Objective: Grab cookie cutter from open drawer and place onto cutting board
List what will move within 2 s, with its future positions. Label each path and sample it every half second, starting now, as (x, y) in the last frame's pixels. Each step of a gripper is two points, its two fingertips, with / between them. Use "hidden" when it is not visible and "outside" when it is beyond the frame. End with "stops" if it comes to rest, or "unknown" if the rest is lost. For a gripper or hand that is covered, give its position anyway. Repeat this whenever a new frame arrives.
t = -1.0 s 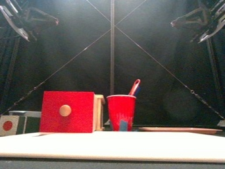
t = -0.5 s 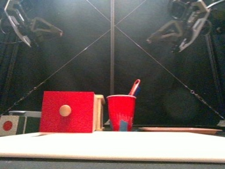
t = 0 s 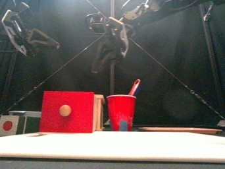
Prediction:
metal cookie cutter: hidden hidden hidden (77, 94) (122, 85)
left gripper: (58, 46)/(58, 47) (56, 60)/(56, 61) (53, 65)/(54, 65) (52, 67)/(53, 67) (51, 69)/(52, 68)
right gripper: (94, 72)/(96, 72) (75, 92)/(80, 94) (76, 102)/(79, 103) (77, 91)/(79, 92) (122, 75)/(123, 78)

